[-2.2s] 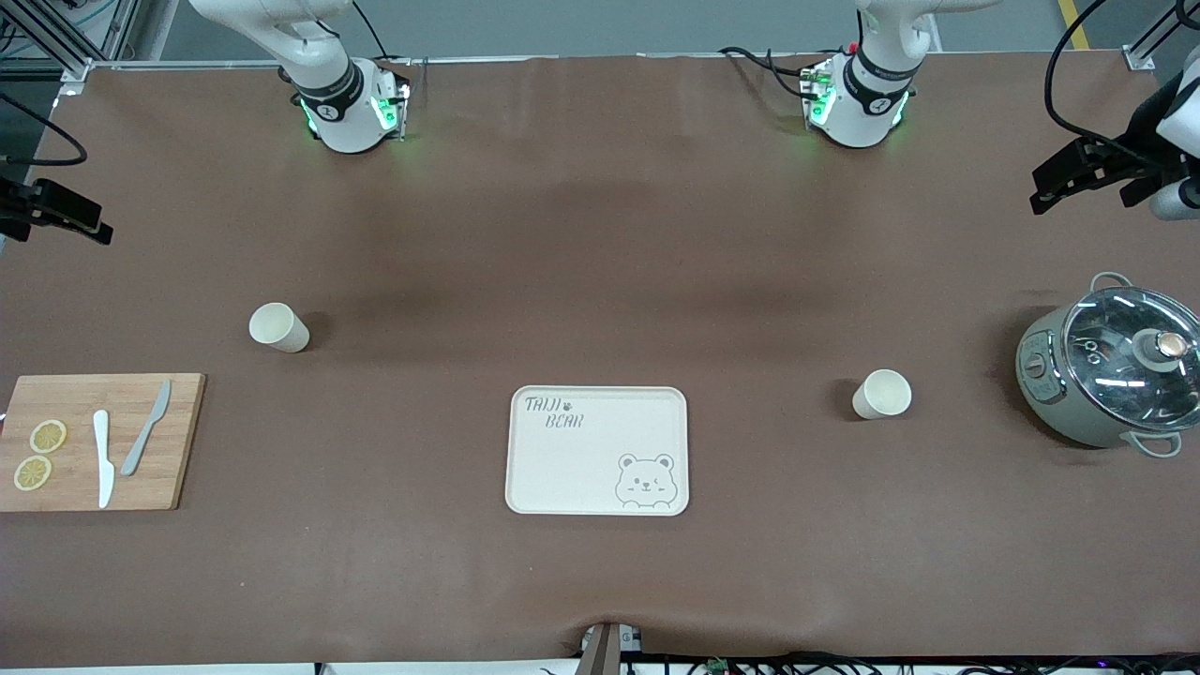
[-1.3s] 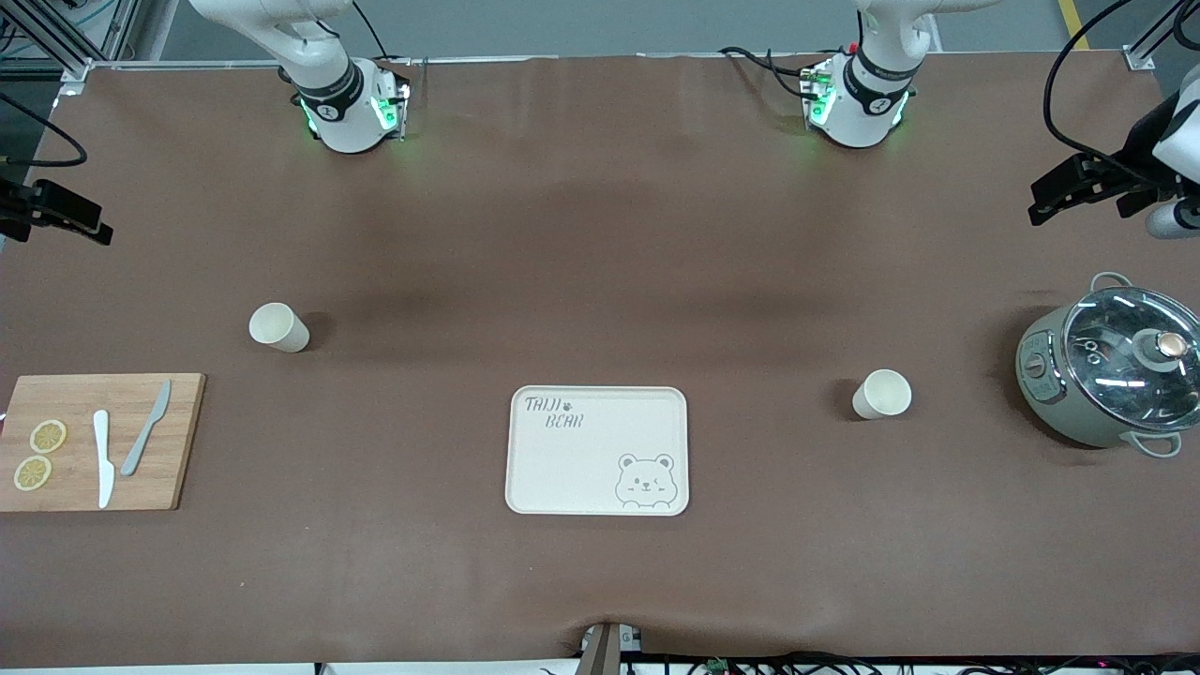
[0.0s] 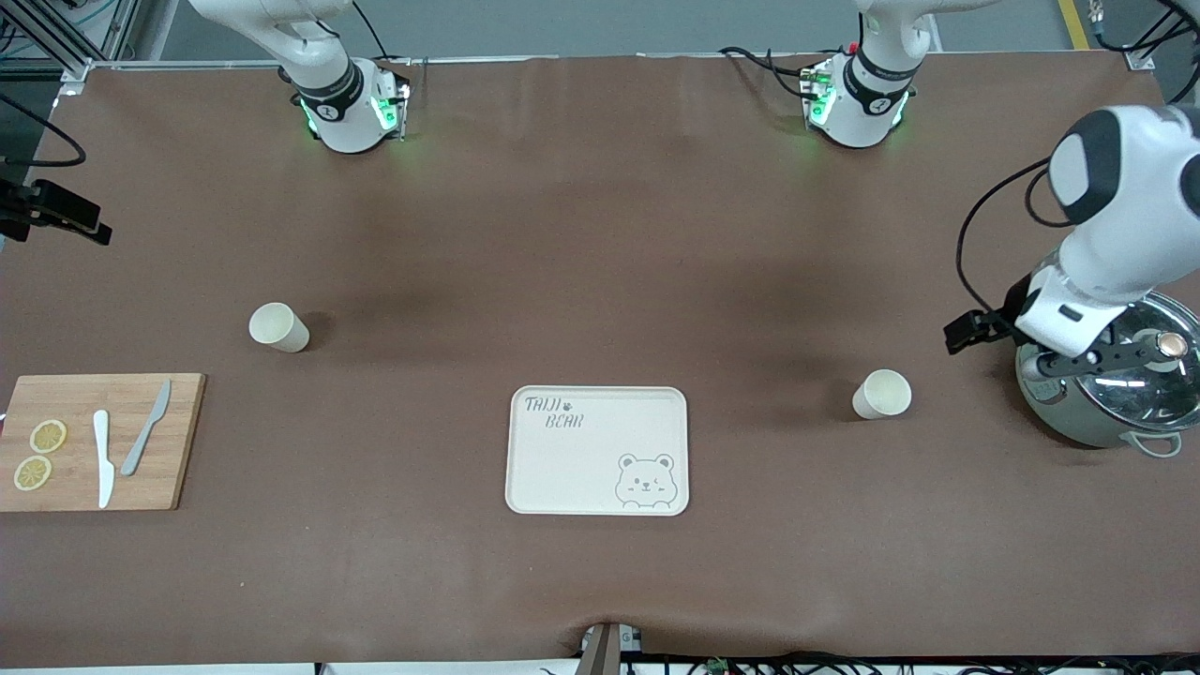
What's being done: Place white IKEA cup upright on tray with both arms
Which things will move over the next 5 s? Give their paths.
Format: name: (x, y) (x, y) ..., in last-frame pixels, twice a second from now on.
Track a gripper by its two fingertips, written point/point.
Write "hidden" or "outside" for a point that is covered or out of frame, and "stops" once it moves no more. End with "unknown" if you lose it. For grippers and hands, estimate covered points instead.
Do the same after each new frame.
white cup: (881, 394) (881, 394) (881, 394) (881, 394) (880, 395) (869, 393) (856, 385) (812, 384) (746, 389) (708, 402) (671, 415)
robot's left gripper: (952, 349)/(1013, 341) (915, 388)/(968, 379) (899, 394)/(939, 387) (892, 393)/(919, 388) (898, 397)/(900, 396) (884, 401)/(886, 401) (885, 382)/(887, 382) (830, 382)/(832, 382) (757, 390)/(759, 390) (700, 415)/(702, 415) (674, 415)/(675, 414)
robot's right gripper: (30, 234)/(106, 237) (30, 234)/(106, 237) (29, 235)/(105, 238) (62, 270)/(134, 274) (67, 299)/(133, 306) (85, 323)/(148, 331) (131, 325)/(185, 334) (168, 335)/(220, 348) (193, 335)/(241, 348) (217, 325)/(263, 337) (232, 312)/(276, 324)

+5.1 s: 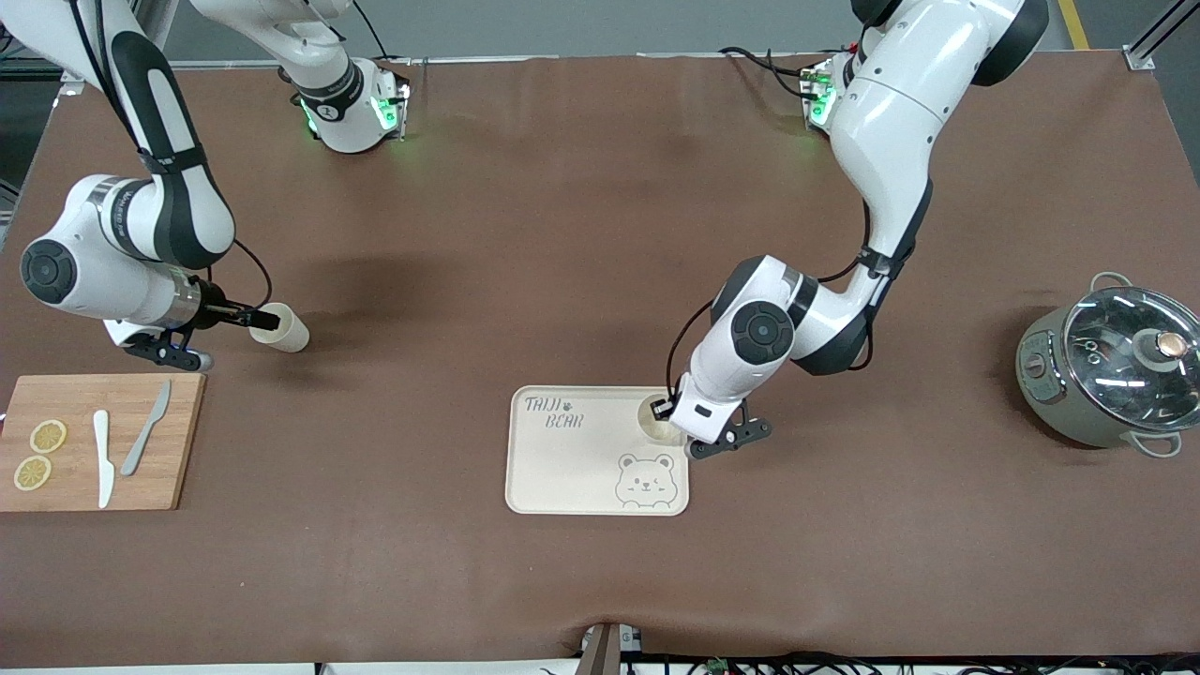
white cup: (279, 326) (280, 332) (281, 338) (286, 353) (361, 422) (460, 450) (495, 440) (525, 428) stops
robot's left gripper: (674, 415)/(675, 414) (675, 417)/(678, 416) (662, 431)/(696, 419) (731, 452)/(782, 431) (811, 447)/(866, 425) (949, 412)/(1010, 392) (1039, 337)/(1109, 321) (1044, 275)/(1117, 258) (1042, 247)/(1118, 231) (1031, 244)/(1108, 233) (1016, 243)/(1092, 234)
robot's right gripper: (232, 311)/(275, 323) (237, 315)/(265, 323) (252, 322)/(253, 322) (260, 343)/(261, 343) (335, 407)/(336, 408) (443, 434)/(444, 435) (516, 417)/(516, 418) (523, 409)/(523, 409) (513, 397)/(528, 420) (452, 375)/(485, 421) (290, 352)/(332, 401)

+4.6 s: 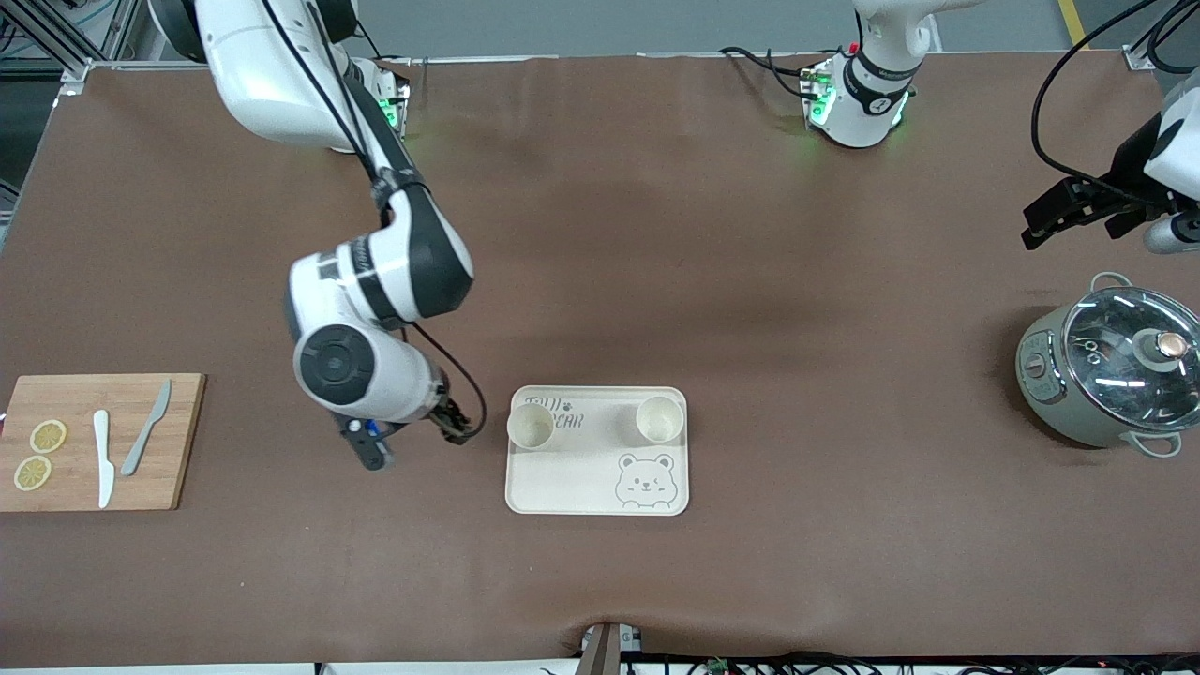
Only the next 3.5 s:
robot's left gripper: (1029, 244)/(1105, 233) (1015, 243)/(1091, 235) (1014, 244)/(1090, 235) (1017, 244)/(1094, 235) (1006, 243)/(1084, 236) (969, 237)/(1046, 231) (980, 234)/(1059, 230) (997, 230)/(1076, 226)
robot's right gripper: (435, 374)/(468, 422) (252, 343)/(298, 390) (97, 293)/(158, 322) (33, 235)/(98, 250) (26, 243)/(102, 250) (20, 241)/(95, 249) stops

